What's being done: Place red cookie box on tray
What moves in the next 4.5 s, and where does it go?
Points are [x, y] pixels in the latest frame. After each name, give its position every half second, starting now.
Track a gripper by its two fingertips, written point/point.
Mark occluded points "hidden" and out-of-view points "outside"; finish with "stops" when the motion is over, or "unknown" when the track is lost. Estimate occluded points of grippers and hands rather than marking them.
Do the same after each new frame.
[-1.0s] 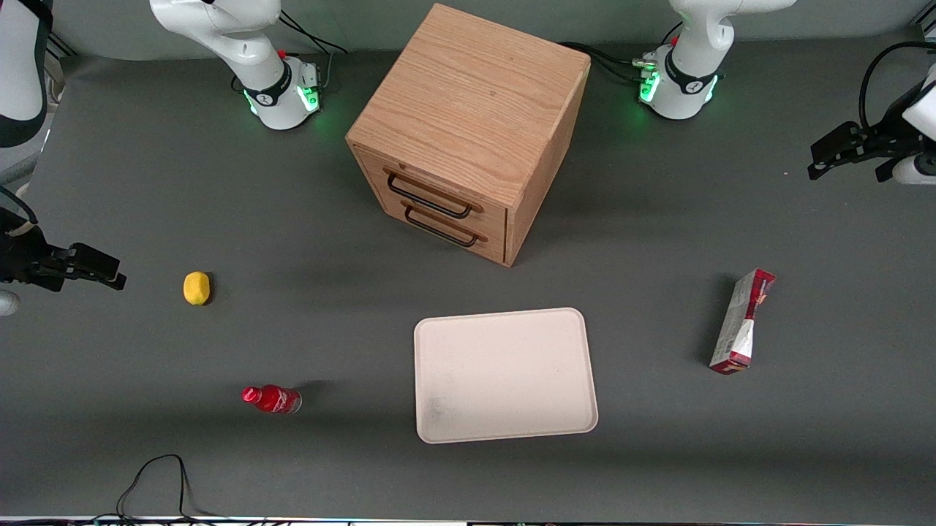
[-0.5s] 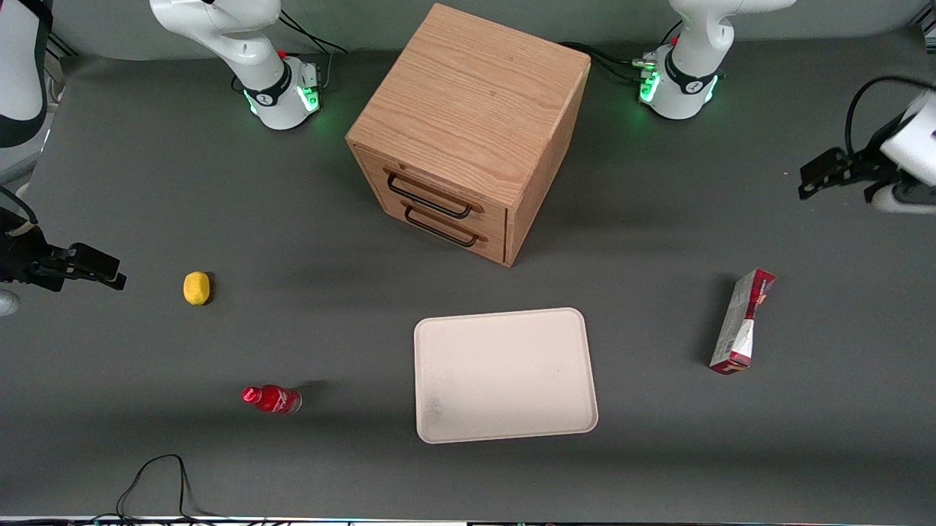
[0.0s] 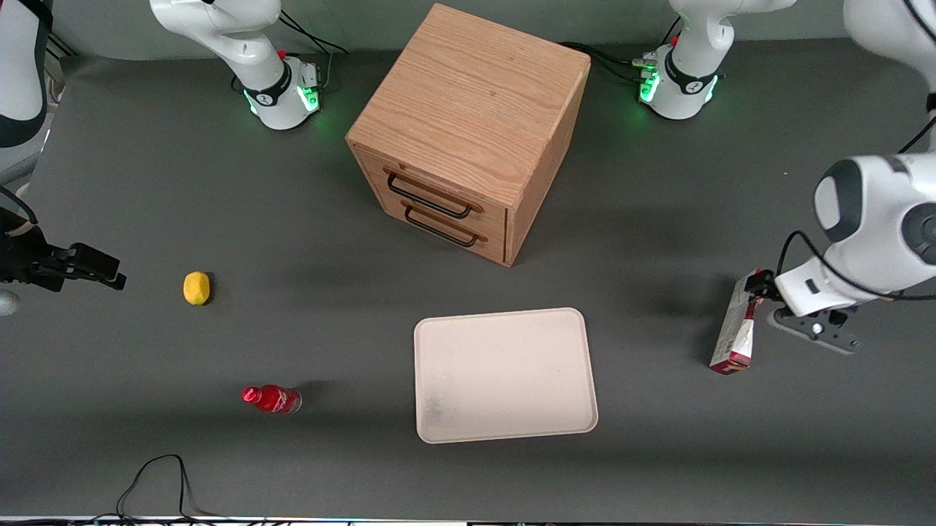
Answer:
red cookie box: [743, 321] [743, 321] [743, 321] [749, 319] [714, 299] [619, 312] [568, 340] [566, 352] [565, 359] [565, 359]
gripper: [753, 298]/[802, 316] [726, 312]/[767, 330] [737, 319]/[745, 322] [749, 321]/[750, 322] [745, 293]/[747, 293] [599, 314]/[601, 314] [569, 356]/[570, 356] [556, 364]/[573, 362] [551, 370]/[594, 364] [672, 341]/[725, 334]

